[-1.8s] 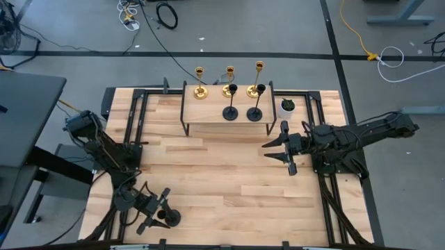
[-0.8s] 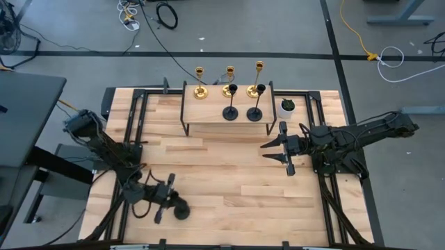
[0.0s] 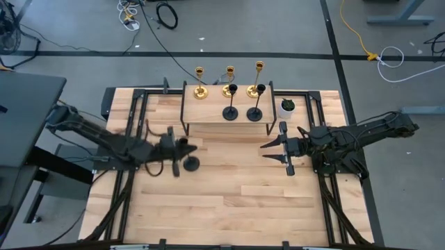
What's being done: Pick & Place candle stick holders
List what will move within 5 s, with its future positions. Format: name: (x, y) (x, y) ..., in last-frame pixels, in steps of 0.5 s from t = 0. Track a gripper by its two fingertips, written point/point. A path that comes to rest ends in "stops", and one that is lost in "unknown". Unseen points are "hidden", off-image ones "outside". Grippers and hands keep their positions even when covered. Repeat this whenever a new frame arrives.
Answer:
black candlestick holder: (188, 156) (191, 122) (195, 103) (200, 98) (201, 100) (201, 102) (201, 103) stops
robot's left gripper: (197, 147)/(197, 147) (197, 105)/(197, 105) (204, 91)/(204, 91) (210, 88)/(210, 88) (211, 90)/(211, 90) (211, 93)/(211, 93) (210, 94)/(210, 94) (209, 92)/(210, 95) (204, 88)/(206, 95) (190, 88)/(192, 98) (173, 111)/(171, 122)

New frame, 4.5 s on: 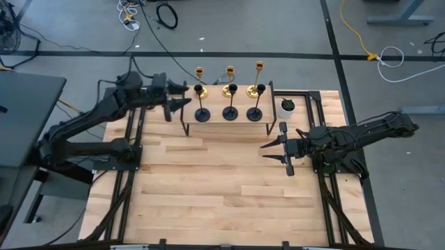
robot's left gripper: (190, 88)/(192, 98) (173, 111)/(171, 122) (167, 122)/(166, 133) (176, 126)/(177, 136) (177, 131)/(177, 142) (176, 130)/(177, 140) (175, 129)/(178, 139) (175, 130)/(178, 139) (176, 130)/(178, 140) (173, 130)/(174, 140) (172, 127)/(172, 136)
robot's right gripper: (261, 156)/(260, 148) (261, 154)/(260, 146) (260, 148)/(259, 140) (253, 138)/(253, 131) (253, 142)/(253, 136) (266, 138)/(267, 132) (274, 136)/(275, 131) (280, 136)/(281, 130) stops

